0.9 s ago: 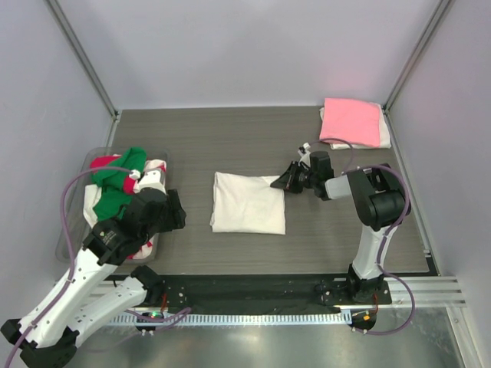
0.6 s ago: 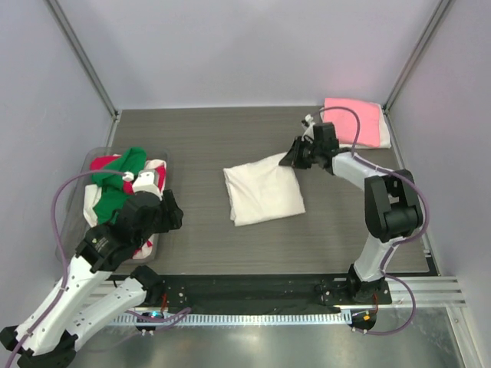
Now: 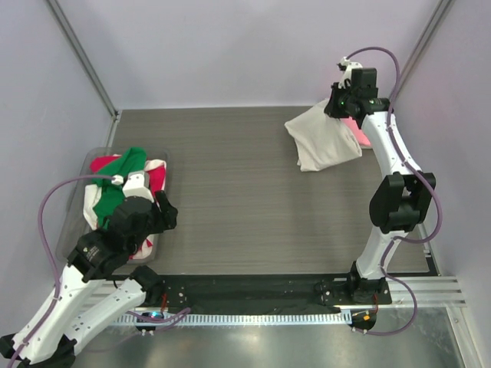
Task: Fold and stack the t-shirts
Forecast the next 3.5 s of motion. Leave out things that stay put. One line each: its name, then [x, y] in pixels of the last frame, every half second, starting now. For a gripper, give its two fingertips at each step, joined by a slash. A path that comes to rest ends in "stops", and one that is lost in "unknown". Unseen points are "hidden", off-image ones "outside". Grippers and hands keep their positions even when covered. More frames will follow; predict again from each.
folded white t-shirt: [323, 138] [330, 124] [337, 110] [342, 111] [347, 115] [349, 118] stops
robot's left gripper: [160, 212]/[177, 209] [160, 212]/[177, 209] [161, 212]/[177, 209] [162, 212]/[178, 209] [162, 211]/[177, 209] [159, 212]/[174, 209] [154, 212]/[170, 208] [143, 212]/[159, 207]
robot's right gripper: [327, 110]/[329, 110] [337, 95]/[338, 95] [345, 81]/[347, 82] [354, 83]/[355, 83] [361, 91]/[362, 91] [362, 89]/[383, 96] [384, 56]/[407, 72] [278, 187]/[298, 191]

